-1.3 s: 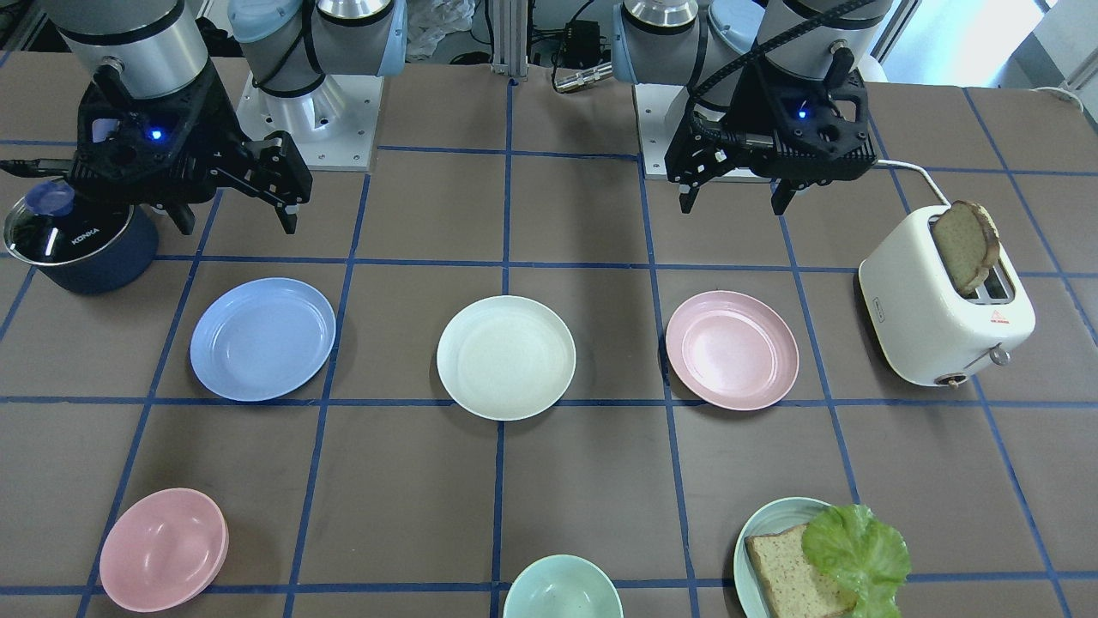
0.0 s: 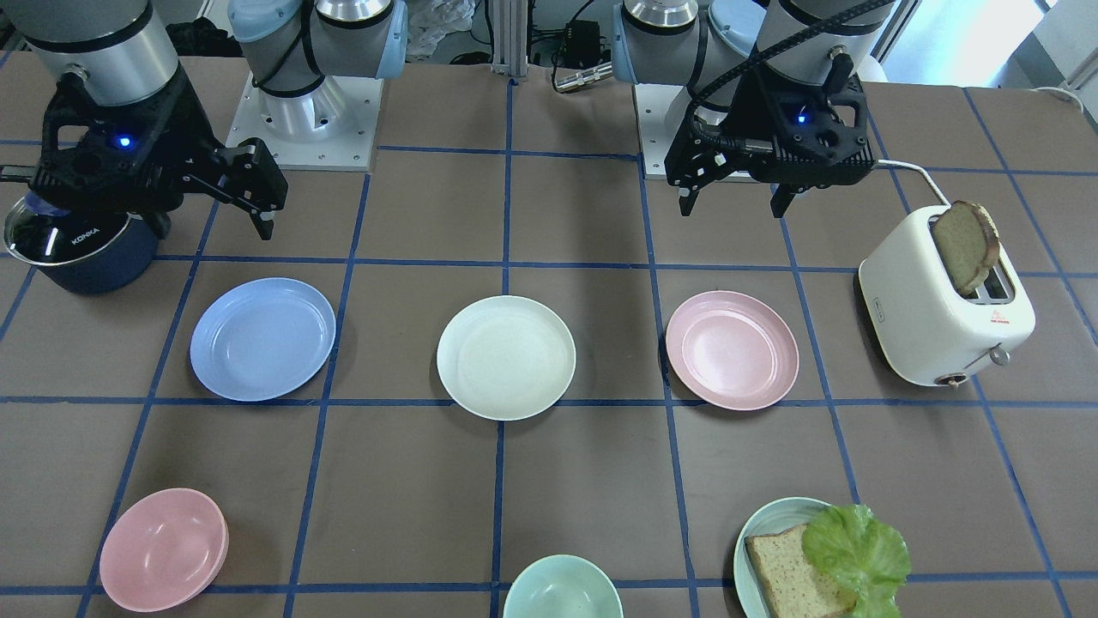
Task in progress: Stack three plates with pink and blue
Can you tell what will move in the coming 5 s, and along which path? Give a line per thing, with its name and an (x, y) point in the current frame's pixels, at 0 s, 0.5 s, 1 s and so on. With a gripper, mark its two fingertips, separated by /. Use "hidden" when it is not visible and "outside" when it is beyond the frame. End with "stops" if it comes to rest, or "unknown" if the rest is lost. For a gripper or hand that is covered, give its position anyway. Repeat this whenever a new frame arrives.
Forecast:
robot's left gripper: (771, 213)/(688, 211) (770, 215)/(688, 214) (766, 230)/(685, 229) (752, 261)/(675, 259) (731, 311)/(661, 310) (713, 336)/(653, 335) (699, 352)/(648, 352) (694, 351)/(658, 353) (689, 353)/(659, 355) (683, 355)/(658, 356) (678, 356)/(662, 357)
robot's right gripper: (267, 234)/(173, 233) (221, 243)/(127, 241) (214, 289)/(128, 285) (201, 308)/(128, 298) (211, 322)/(142, 320) (220, 331)/(153, 332) (210, 326)/(150, 323) (224, 337)/(168, 335) (224, 342)/(169, 339) (222, 352)/(180, 350) (206, 353)/(201, 353)

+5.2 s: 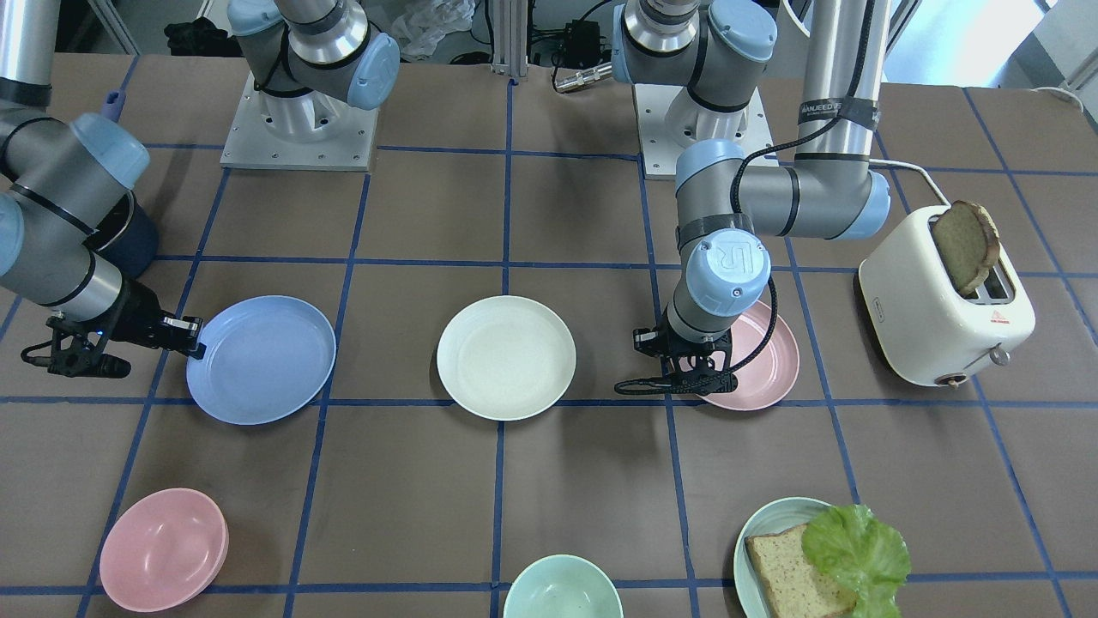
blue plate: (261, 359) (246, 362) (232, 365) stops
pink plate: (733, 350) (717, 349) (702, 348) (677, 345) (602, 331) (566, 333) (542, 340) (518, 346) stops
robot's left gripper: (674, 356)/(667, 356) (687, 354)/(684, 354) (663, 347)/(660, 347) (605, 335)/(602, 335) (537, 329)/(534, 329) (480, 333)/(477, 334) (452, 346)/(449, 346) (451, 353)/(448, 354) stops
robot's right gripper: (197, 354)/(194, 354) (161, 355)/(158, 355) stops

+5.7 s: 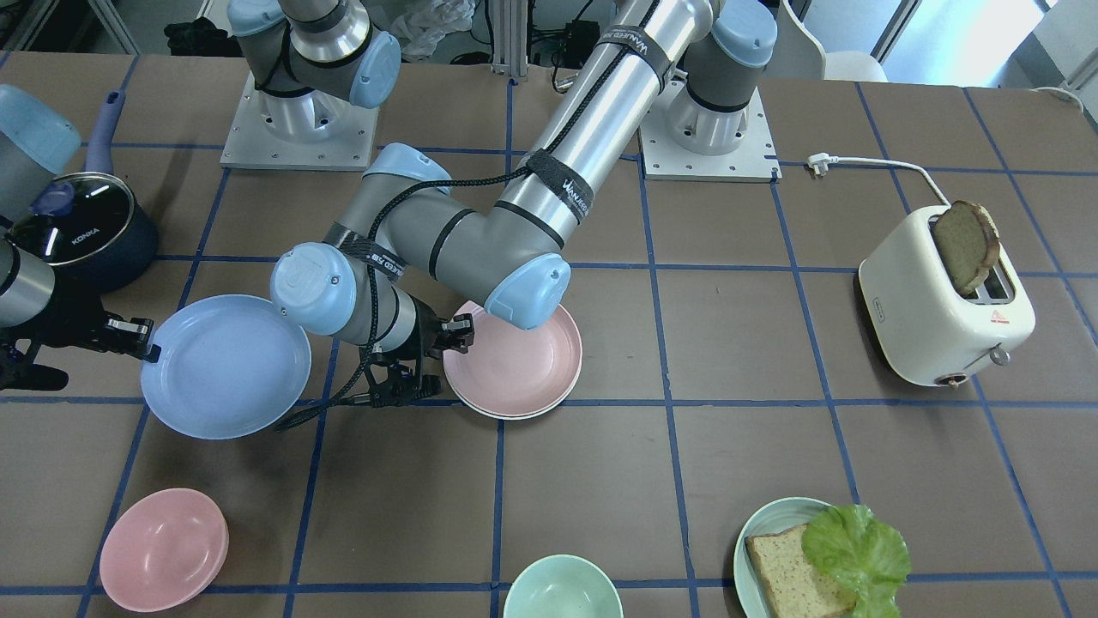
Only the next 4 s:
blue plate: (226, 366) (277, 367) (328, 368) (378, 368) (423, 363) (467, 357) (510, 352) stops
robot's left gripper: (467, 346)/(444, 352) (480, 335)/(418, 350) (518, 336)/(442, 345) (609, 326)/(519, 321) (697, 299)/(604, 289) (759, 265)/(670, 255) (777, 250)/(691, 239) (783, 249)/(697, 237) (786, 256)/(700, 246)
robot's right gripper: (158, 356)/(155, 356) (165, 358)/(162, 357) (235, 360)/(232, 360) (327, 344)/(324, 344) (418, 317)/(415, 316) (445, 310)/(442, 309) (453, 323)/(441, 320) (417, 352)/(374, 343) (351, 341)/(273, 340)

